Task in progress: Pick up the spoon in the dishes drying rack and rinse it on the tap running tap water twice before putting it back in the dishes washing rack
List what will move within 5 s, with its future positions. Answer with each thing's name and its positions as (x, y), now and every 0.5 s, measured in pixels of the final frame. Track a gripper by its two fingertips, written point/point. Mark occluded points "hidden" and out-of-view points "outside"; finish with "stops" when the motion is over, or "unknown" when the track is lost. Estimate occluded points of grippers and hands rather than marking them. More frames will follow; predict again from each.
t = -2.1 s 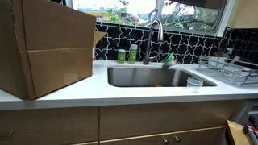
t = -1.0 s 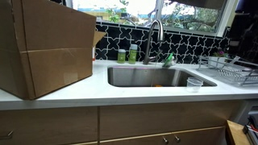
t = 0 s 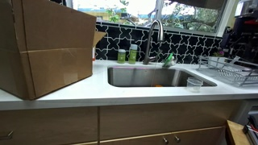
gripper: (244, 58)/(226, 58) (241, 60)/(225, 59) (241, 55)/(229, 54) (248, 56)/(235, 56) outside/(246, 61) (255, 67)/(242, 68) (250, 72)/(241, 73) (244, 72)/(241, 72) (242, 70)/(240, 70) (242, 61)/(239, 62) (241, 66)/(238, 67)

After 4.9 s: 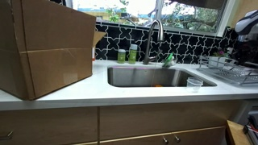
gripper: (241, 65)/(238, 65) (240, 70)/(237, 70) (242, 70)/(231, 70) (244, 73)/(231, 74) (242, 74)/(237, 75) (241, 71)/(239, 72) (247, 61)/(246, 63) (243, 58)/(241, 59) (239, 55)/(237, 56) (234, 63)/(232, 64) (234, 68)/(232, 69)

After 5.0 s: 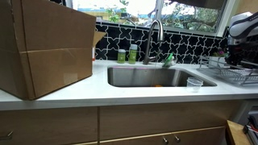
metal spoon: (231, 73) (231, 73) (231, 73) (230, 73) (227, 71) (222, 69) (220, 67) (222, 64) (224, 56) (224, 50) (219, 54)
gripper: (234, 68)/(232, 69) (235, 71)/(232, 71) (241, 73)/(232, 75) (240, 75)/(230, 76) (234, 77)/(230, 77) (231, 72)/(230, 72) (233, 65)/(232, 65) (237, 60)/(236, 60) (241, 54)/(240, 54) (244, 44)/(243, 44) (235, 46)/(234, 45)

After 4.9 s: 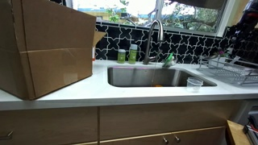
metal spoon: (220, 54) (218, 54) (198, 55) (177, 56) (170, 56) (167, 56) (161, 58) (160, 57) (161, 58) stops
gripper: (236, 45)/(235, 45) (235, 46)/(234, 45) (212, 49)/(211, 48) (186, 53)/(185, 53) (179, 53)/(179, 52) (175, 52)/(174, 51) (170, 53)/(169, 52) stops

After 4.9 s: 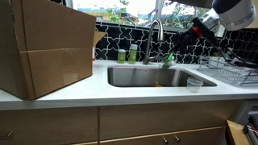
metal spoon: (162, 56) (166, 61) (177, 71) (179, 73) (175, 68) (162, 59) (160, 59) (160, 60) (165, 66) (172, 72) (176, 75)
gripper: (171, 53)/(171, 52) (175, 60)/(174, 59) (185, 69)/(184, 69) (189, 71)/(188, 71) (183, 66)/(182, 65) (170, 55)/(169, 54) (168, 55)/(167, 54) (167, 56)/(167, 55) (172, 63)/(171, 63) (181, 71)/(181, 71) (187, 74)/(186, 74)

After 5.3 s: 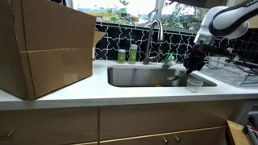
metal spoon: (177, 76) (179, 73) (183, 65) (193, 53) (207, 48) (211, 49) (222, 54) (225, 61) (223, 63) (221, 66) (220, 68)
gripper: (188, 74)/(187, 74) (189, 71)/(188, 71) (187, 66)/(186, 66) (196, 50)/(196, 49) (209, 47)/(208, 46) (212, 48)/(211, 47) (226, 52)/(225, 51) (230, 60)/(229, 60) (231, 67)/(229, 66) (233, 69)/(229, 67) (238, 65)/(226, 61)

